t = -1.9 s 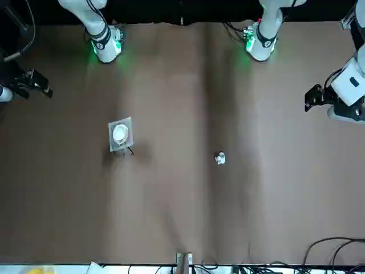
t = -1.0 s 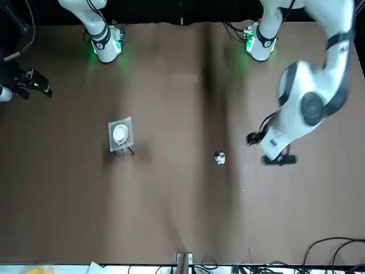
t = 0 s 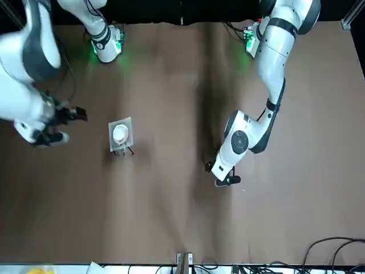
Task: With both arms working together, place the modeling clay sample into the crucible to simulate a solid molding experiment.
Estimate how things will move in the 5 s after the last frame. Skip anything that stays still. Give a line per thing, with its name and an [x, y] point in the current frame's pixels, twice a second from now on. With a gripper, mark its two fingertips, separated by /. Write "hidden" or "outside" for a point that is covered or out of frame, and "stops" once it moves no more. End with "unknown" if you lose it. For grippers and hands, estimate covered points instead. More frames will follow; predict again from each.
white modeling clay lump: hidden hidden hidden hidden hidden hidden [204, 138] [193, 130] [187, 127] hidden hidden
white ceramic crucible: [120, 134] [120, 134] [120, 134] [120, 134] [120, 134] [120, 134] [120, 133] [126, 130] [139, 126] [150, 123] [161, 122]
left gripper: [87, 120]/[86, 111] [101, 124]/[100, 117] [108, 130]/[107, 124] [113, 132]/[112, 126] [117, 133]/[116, 127] [119, 133]/[118, 127] [120, 133]/[119, 127] [124, 132]/[123, 125] [136, 130]/[136, 120] [148, 129]/[148, 118] [159, 128]/[159, 116]
right gripper: [207, 171]/[207, 163] [208, 166]/[209, 160] [211, 164]/[213, 158] [212, 162]/[213, 156] [212, 162]/[213, 156] [212, 155]/[210, 149] [202, 143]/[200, 136] [190, 135]/[188, 128] [185, 133]/[183, 127] [182, 134]/[179, 127] [179, 134]/[176, 127]

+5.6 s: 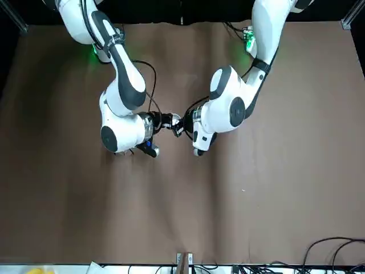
white modeling clay lump: hidden hidden hidden hidden [171, 142] [172, 141] [165, 140] [142, 137] [122, 138] [118, 137] [118, 137]
white ceramic crucible: [175, 120] [175, 123] [175, 126] [173, 132] [172, 138] [172, 140] [165, 139] [143, 137] [122, 138] [118, 137] [118, 137]
left gripper: [173, 127]/[173, 115] [172, 128]/[173, 117] [172, 131]/[173, 120] [170, 137]/[171, 126] [168, 142]/[170, 131] [167, 145]/[170, 133] [160, 145]/[163, 132] [137, 143]/[140, 130] [116, 143]/[119, 131] [112, 142]/[115, 130] [112, 142]/[114, 130]
right gripper: [176, 135]/[173, 128] [174, 138]/[171, 130] [172, 139]/[169, 131] [171, 138]/[168, 131] [170, 137]/[167, 131] [176, 136]/[173, 128] [200, 141]/[197, 132] [238, 151]/[235, 143] [271, 138]/[271, 129] [291, 117]/[291, 106] [292, 113]/[293, 102]

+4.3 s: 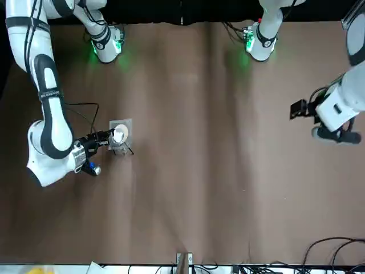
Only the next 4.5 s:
left gripper: [112, 142]/[115, 130] [112, 142]/[114, 130] [112, 142]/[114, 130] [113, 142]/[115, 131] [112, 143]/[115, 132] [109, 141]/[113, 130] [93, 133]/[96, 123] [73, 124]/[75, 116] [56, 115]/[56, 109] [49, 106]/[50, 100]
right gripper: [290, 119]/[291, 108] [292, 115]/[292, 103] [294, 111]/[294, 99] [295, 107]/[295, 95] [296, 107]/[296, 95] stops

